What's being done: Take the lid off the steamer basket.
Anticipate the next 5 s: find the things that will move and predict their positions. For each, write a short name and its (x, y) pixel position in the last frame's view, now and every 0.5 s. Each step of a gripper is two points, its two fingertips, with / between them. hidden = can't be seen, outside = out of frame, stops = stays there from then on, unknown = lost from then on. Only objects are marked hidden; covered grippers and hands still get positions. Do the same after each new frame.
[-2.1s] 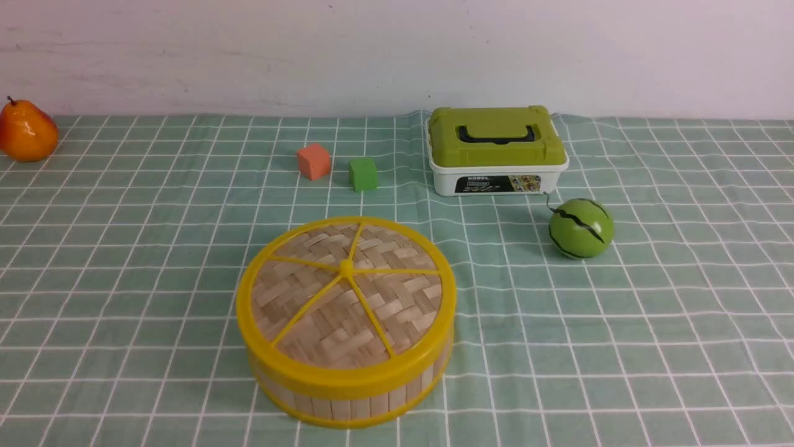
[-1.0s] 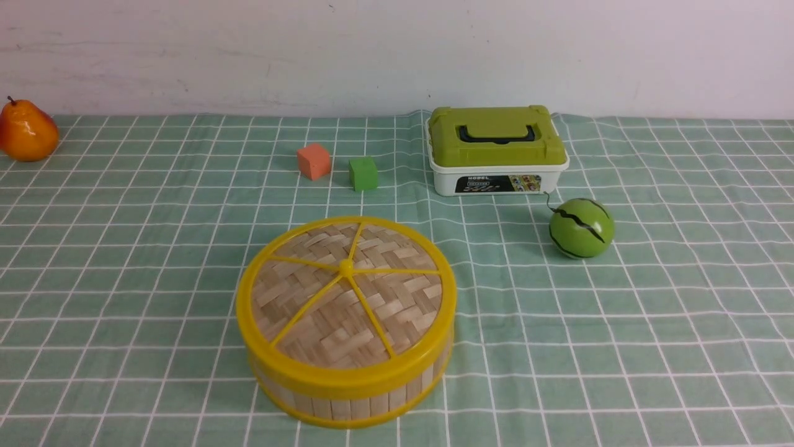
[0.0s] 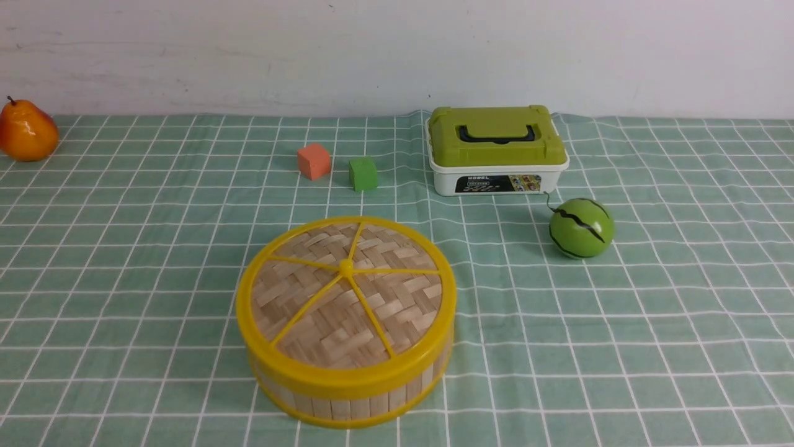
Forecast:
yellow-rimmed woven steamer lid: (346, 299) (346, 299) (346, 299) (346, 299) (346, 299) (346, 299) (347, 299) (359, 289) (519, 156) (626, 326) (587, 353)
robot's right gripper: outside outside outside (782, 246)/(784, 244) (487, 191)/(489, 189) (357, 247)/(379, 228) (323, 280)/(349, 261) (342, 257)/(349, 251) (529, 111)/(538, 104) (611, 287)/(620, 283) (575, 314)/(591, 307)

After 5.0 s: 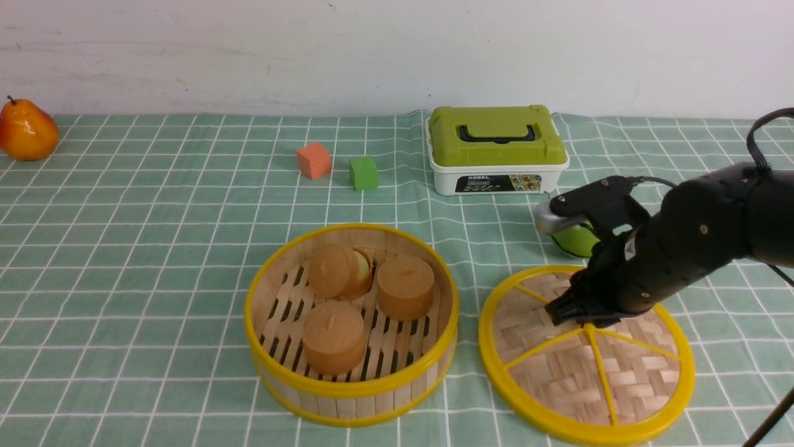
robot's right gripper: (576, 314)/(590, 308) (673, 203)/(700, 195) outside outside outside outside outside stops

